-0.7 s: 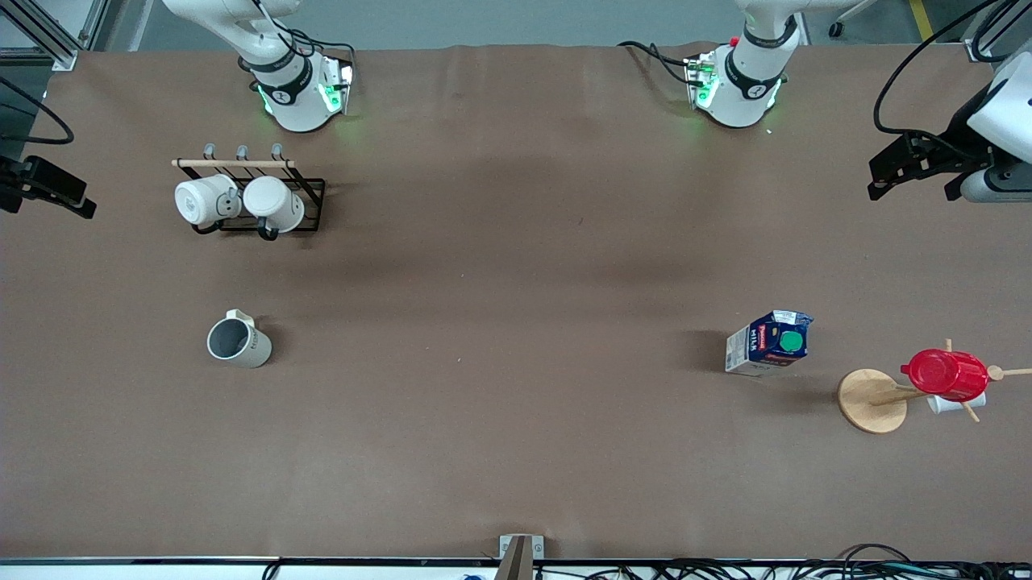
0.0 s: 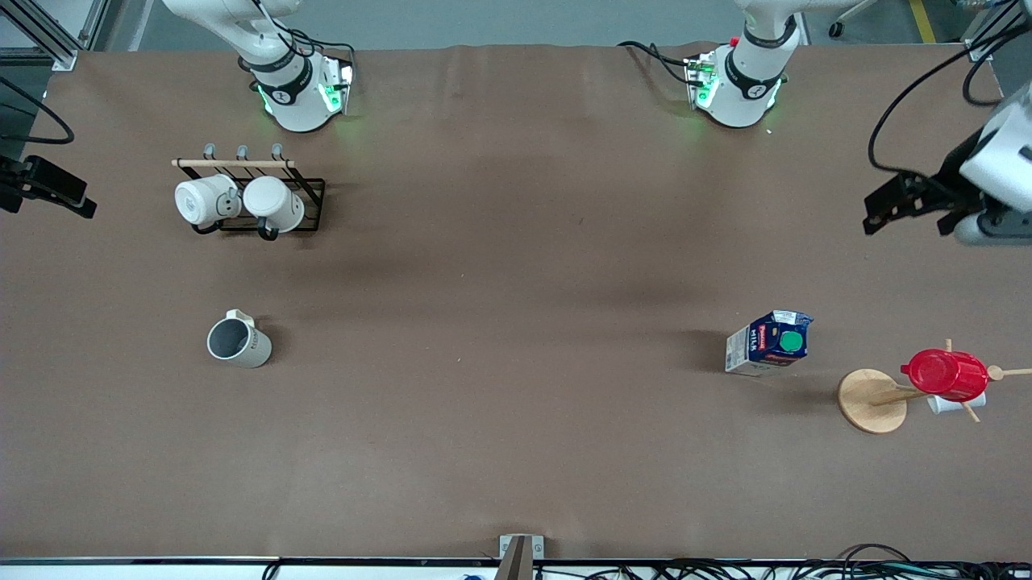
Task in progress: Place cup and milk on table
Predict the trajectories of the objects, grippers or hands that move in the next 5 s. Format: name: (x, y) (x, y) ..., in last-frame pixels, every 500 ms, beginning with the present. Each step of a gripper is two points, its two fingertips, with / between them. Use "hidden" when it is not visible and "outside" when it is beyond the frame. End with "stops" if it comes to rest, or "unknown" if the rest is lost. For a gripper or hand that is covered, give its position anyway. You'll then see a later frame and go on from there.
grey mug: (239, 340) (239, 340) (239, 340) (239, 340) (244, 338) (252, 334) (301, 322) (407, 312) (470, 314) (495, 314) (501, 314)
blue and white milk carton: (768, 343) (768, 343) (768, 343) (768, 343) (772, 343) (786, 335) (797, 322) (744, 308) (652, 295) (596, 304) (568, 308)
robot's left gripper: (867, 230)/(936, 230) (812, 322)/(869, 323) (774, 340)/(825, 341) (769, 340)/(812, 341) (775, 342)/(796, 342) (794, 324)/(817, 326) (812, 309)/(837, 311) (766, 280)/(792, 284) (645, 271)/(669, 272) (587, 284)/(609, 282) (566, 294)/(587, 292)
robot's right gripper: (23, 207)/(91, 212) (81, 277)/(143, 273) (153, 347)/(202, 331) (182, 355)/(226, 337) (211, 351)/(235, 341) (228, 343)/(229, 342) (271, 329)/(272, 329) (390, 307)/(393, 307) (456, 319)/(458, 319) (476, 318)/(478, 318) (473, 317)/(491, 316)

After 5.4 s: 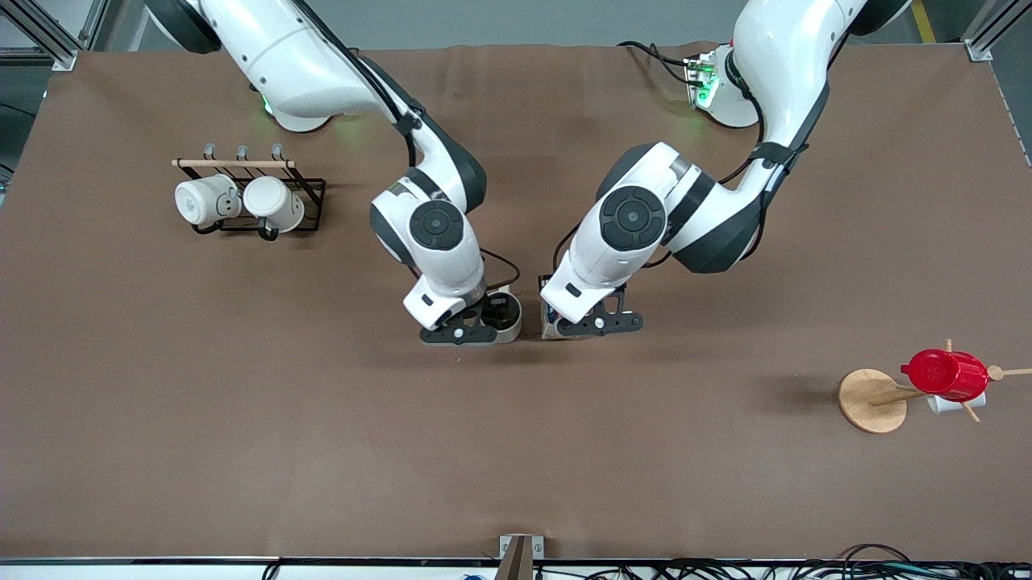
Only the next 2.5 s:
robot's left gripper: (560, 296)/(580, 295) (546, 303)/(566, 300) (537, 312)/(586, 306) (650, 326)/(709, 317) (823, 284)/(892, 274) (860, 213)/(930, 212)
robot's right gripper: (454, 323)/(498, 322) (310, 313)/(365, 320) (137, 284)/(195, 301) (39, 207)/(101, 218) (31, 212)/(95, 223) (31, 216)/(96, 223)

